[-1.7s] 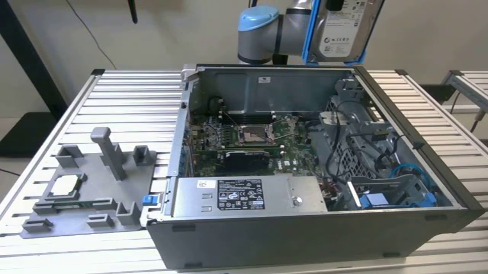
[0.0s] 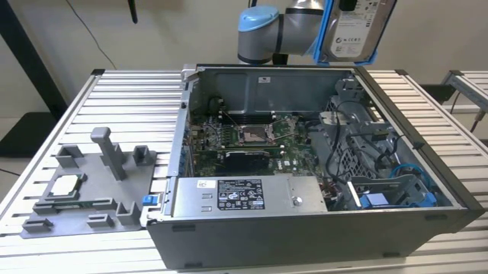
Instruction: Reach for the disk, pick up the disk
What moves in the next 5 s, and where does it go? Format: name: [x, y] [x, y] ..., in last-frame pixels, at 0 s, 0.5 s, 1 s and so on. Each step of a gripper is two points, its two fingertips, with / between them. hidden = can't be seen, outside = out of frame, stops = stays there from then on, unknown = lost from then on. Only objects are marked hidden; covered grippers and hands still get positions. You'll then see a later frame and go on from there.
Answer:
hard disk in blue caddy: [356, 13] [357, 13] [357, 13] [358, 14] [361, 15] [364, 17] [368, 20] [371, 23] stops
gripper: [345, 8]/[345, 8] [345, 8]/[345, 8] [345, 8]/[345, 8] [346, 9]/[346, 9] [348, 10]/[348, 10] [352, 15]/[352, 15] [357, 20]/[357, 20] stops

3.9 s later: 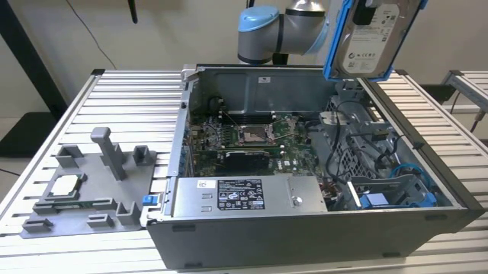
hard disk in blue caddy: [374, 25] [374, 25] [374, 25] [376, 27] [381, 30] [388, 36] [393, 41] [399, 46] [405, 54] [413, 64] [420, 75]
gripper: [359, 22]/[359, 22] [359, 22]/[359, 22] [359, 22]/[359, 22] [362, 24]/[362, 24] [366, 28]/[366, 28] [371, 33]/[371, 33] [376, 38]/[376, 38] [381, 43]/[381, 43] [390, 52]/[390, 52] [399, 62]/[399, 62] [409, 75]/[409, 75]

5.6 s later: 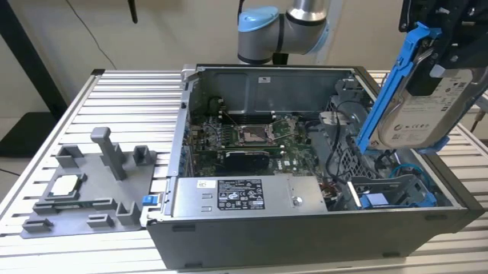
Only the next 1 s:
hard disk in blue caddy: [430, 92] [430, 100] [430, 105]
gripper: [413, 90]/[413, 90] [413, 98]/[413, 98] [420, 107]/[420, 107]

